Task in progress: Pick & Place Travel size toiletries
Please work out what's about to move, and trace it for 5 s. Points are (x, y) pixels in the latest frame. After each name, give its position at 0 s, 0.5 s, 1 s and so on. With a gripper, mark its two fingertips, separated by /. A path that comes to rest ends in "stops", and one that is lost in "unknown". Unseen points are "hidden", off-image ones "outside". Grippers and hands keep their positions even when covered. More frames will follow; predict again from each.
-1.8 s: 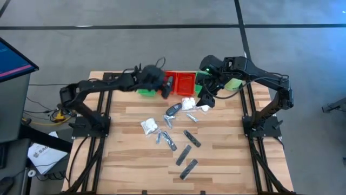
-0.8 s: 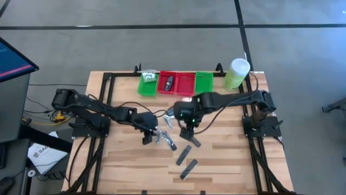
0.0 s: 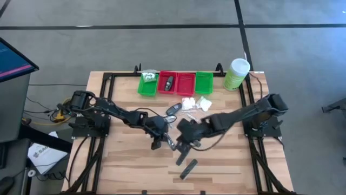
black comb in clear wrapper: (169, 141) (173, 141) (174, 137) (174, 135) (175, 137) (175, 139) (175, 141) (173, 144) stops
robot's left gripper: (167, 142)/(167, 142) (167, 144)/(167, 144) (175, 137)/(175, 137) (171, 132)/(171, 132) (168, 137)/(168, 137) (171, 132)/(171, 132) (167, 138)/(167, 138) (169, 144)/(169, 144) (169, 146)/(169, 147) (166, 144)/(166, 144) (165, 144)/(165, 144)
robot's right gripper: (177, 140)/(177, 140) (176, 139)/(176, 139) (177, 136)/(177, 136) (184, 142)/(184, 142) (186, 143)/(186, 143) (186, 143)/(186, 143) (187, 142)/(187, 142) (183, 142)/(183, 142) (181, 146)/(183, 142) (179, 142)/(184, 137) (177, 146)/(181, 142)

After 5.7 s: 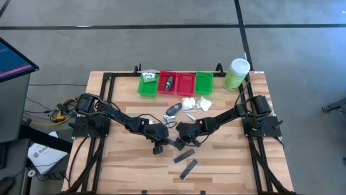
black comb in clear wrapper: (172, 143) (172, 131) (172, 119) (172, 107) (181, 92) (184, 83) stops
robot's left gripper: (165, 144)/(165, 144) (166, 144)/(166, 144) (168, 142)/(168, 142) (165, 116)/(165, 116) (168, 122)/(168, 122) (169, 126)/(169, 126) stops
robot's right gripper: (174, 146)/(177, 143) (173, 148)/(176, 145) (174, 145)/(174, 145) (174, 110)/(174, 110) (186, 86)/(186, 86) (183, 84)/(183, 84) (185, 84)/(185, 84) (186, 85)/(186, 85) (186, 84)/(186, 84) (185, 84)/(186, 84) (183, 83)/(186, 83)

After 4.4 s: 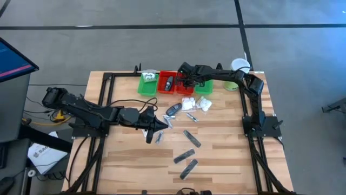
robot's right gripper: (185, 84)/(186, 84) (184, 84)/(187, 84) (180, 81)/(183, 81) (184, 95)/(186, 94) (187, 76)/(187, 76) (192, 49)/(192, 49) (192, 49)/(192, 49) (189, 71)/(189, 71) (186, 83)/(186, 83) (183, 85)/(183, 85) (185, 84)/(186, 84)

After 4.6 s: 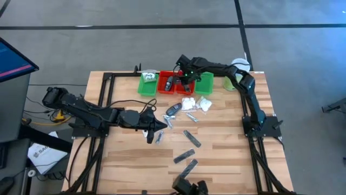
robot's left gripper: (167, 126)/(167, 126) (167, 126)/(167, 126) (167, 126)/(167, 126) (167, 125)/(167, 125) (167, 125)/(167, 125) (167, 123)/(167, 123) (167, 122)/(167, 122) (167, 121)/(167, 121) (166, 120)/(166, 120) (163, 118)/(163, 118) (173, 120)/(173, 120)
robot's right gripper: (182, 85)/(182, 85) (185, 84)/(186, 84) (183, 84)/(188, 83) (186, 81)/(189, 80) (200, 82)/(200, 82) (202, 84)/(202, 84) (203, 86)/(203, 86) (202, 74)/(202, 74) (201, 80)/(201, 80) (191, 114)/(191, 114) (199, 116)/(199, 116)

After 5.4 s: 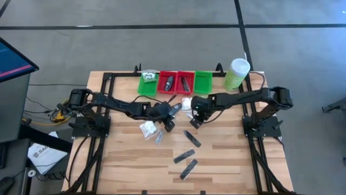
small silver wrapped toiletry: (191, 117) (191, 117) (191, 117) (193, 112) (197, 99) (200, 86) (201, 81) (201, 82) (201, 82) hidden hidden
robot's left gripper: (174, 118)/(174, 118) (174, 124)/(174, 124) (174, 126)/(174, 127) (174, 125)/(174, 125) (175, 127)/(175, 127) stops
robot's right gripper: (195, 121)/(197, 119) (191, 121)/(195, 116) (193, 122)/(195, 118) (195, 117)/(196, 116) (194, 84)/(195, 84) (200, 80)/(202, 80) (202, 82)/(204, 81) (202, 85)/(203, 84) (201, 83)/(202, 83) (201, 86)/(202, 86) (200, 86)/(203, 85)

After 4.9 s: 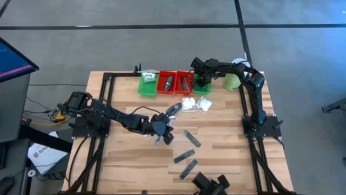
white toiletry packet: (148, 129) (148, 129) (148, 129) (148, 129) (148, 129) (148, 129) (148, 129) (148, 129) (147, 129) (151, 135) (149, 139)
robot's left gripper: (173, 129)/(173, 129) (174, 128)/(174, 128) (174, 128)/(174, 129) (156, 120)/(157, 120) (148, 127)/(148, 127) (145, 138)/(145, 138) (149, 140)/(150, 143) (146, 134)/(148, 140) (147, 137)/(147, 137) (147, 138)/(147, 138) (140, 137)/(140, 137)
robot's right gripper: (201, 86)/(202, 86) (199, 80)/(205, 78) (194, 82)/(198, 79) (188, 90)/(188, 90) (179, 108)/(179, 108) (169, 124)/(169, 124) (167, 125)/(167, 125) (167, 124)/(167, 124) (167, 124)/(167, 124) (166, 126)/(166, 126) (162, 130)/(163, 126)

